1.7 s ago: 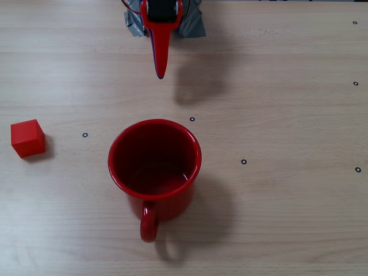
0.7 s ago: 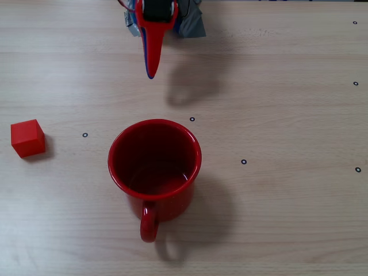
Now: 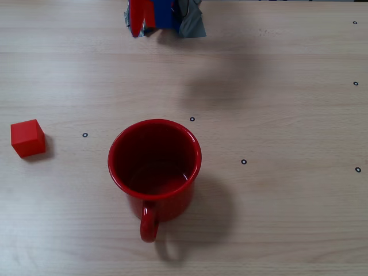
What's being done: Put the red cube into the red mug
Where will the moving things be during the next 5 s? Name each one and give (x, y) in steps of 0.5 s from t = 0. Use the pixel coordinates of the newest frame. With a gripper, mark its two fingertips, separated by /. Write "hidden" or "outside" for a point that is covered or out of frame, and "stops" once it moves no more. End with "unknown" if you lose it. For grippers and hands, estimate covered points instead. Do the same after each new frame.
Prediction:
red and blue gripper: (135, 36)/(135, 37) (104, 33)/(104, 32) (72, 29)/(73, 28) (41, 29)/(43, 26) (18, 62)/(20, 59) (11, 85)/(13, 80) (9, 111)/(12, 94) (10, 143)/(16, 105) (15, 157)/(21, 113) (21, 163)/(26, 118) (24, 164)/(28, 123)

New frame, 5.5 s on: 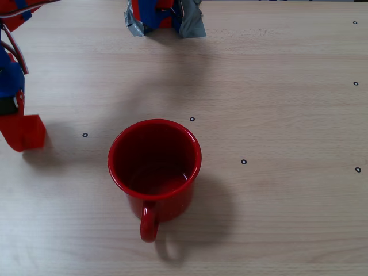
red cube: (29, 133) (31, 132) (33, 133) (33, 133) (33, 131) (30, 130) (21, 123) (23, 107) (34, 88) (46, 69) (91, 41)
red and blue gripper: (20, 151)/(22, 124) (20, 151)/(23, 124) (22, 153)/(25, 125) (29, 158)/(29, 124) (33, 156)/(34, 123) (31, 149)/(33, 124) (19, 143)/(25, 116) (17, 128)/(27, 99) (26, 109)/(39, 81) (34, 91)/(50, 62) (84, 62)/(93, 35)

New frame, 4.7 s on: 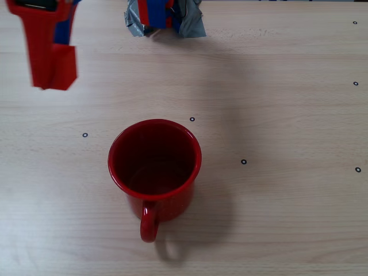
red cube: (54, 67) (109, 28) (136, 53) (148, 106) (156, 138) (156, 170) (148, 177) stops
red and blue gripper: (44, 89)/(59, 60) (104, 48)/(111, 23) (135, 75)/(136, 49) (148, 130)/(144, 100) (159, 151)/(149, 120) (161, 161)/(148, 129) (158, 173)/(144, 138) (149, 154)/(143, 140) (141, 118)/(140, 117) (136, 72)/(135, 74) (131, 25)/(130, 31)

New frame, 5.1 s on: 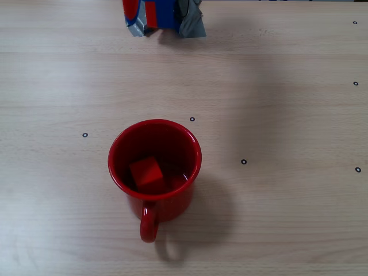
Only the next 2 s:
red and blue gripper: (130, 19)/(129, 25) (142, 34)/(141, 38) (155, 62)/(154, 64) (161, 76)/(161, 78) (163, 76)/(163, 78)

